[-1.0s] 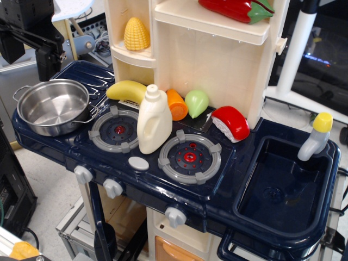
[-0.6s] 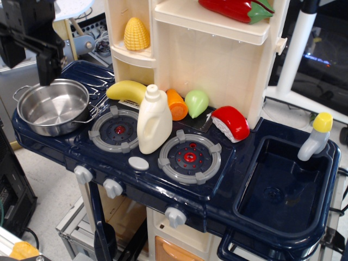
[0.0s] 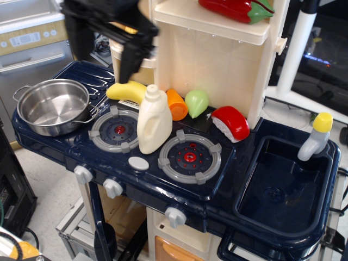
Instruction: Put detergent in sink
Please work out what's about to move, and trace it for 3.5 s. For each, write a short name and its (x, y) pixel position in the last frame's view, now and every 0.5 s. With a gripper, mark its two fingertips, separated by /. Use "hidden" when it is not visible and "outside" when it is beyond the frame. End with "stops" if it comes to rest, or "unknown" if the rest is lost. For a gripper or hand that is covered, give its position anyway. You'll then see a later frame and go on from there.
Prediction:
cream detergent bottle: (154, 121) (154, 121) (154, 121) (158, 121) (177, 121) (234, 136) (268, 158) (273, 169)
black robot gripper: (82, 57)/(125, 81) (117, 70)/(158, 91) (137, 86)/(174, 103) (141, 107)/(176, 122) (163, 109)/(192, 119) (219, 124)/(253, 131) (254, 150)/(289, 155) (259, 161)/(294, 165)

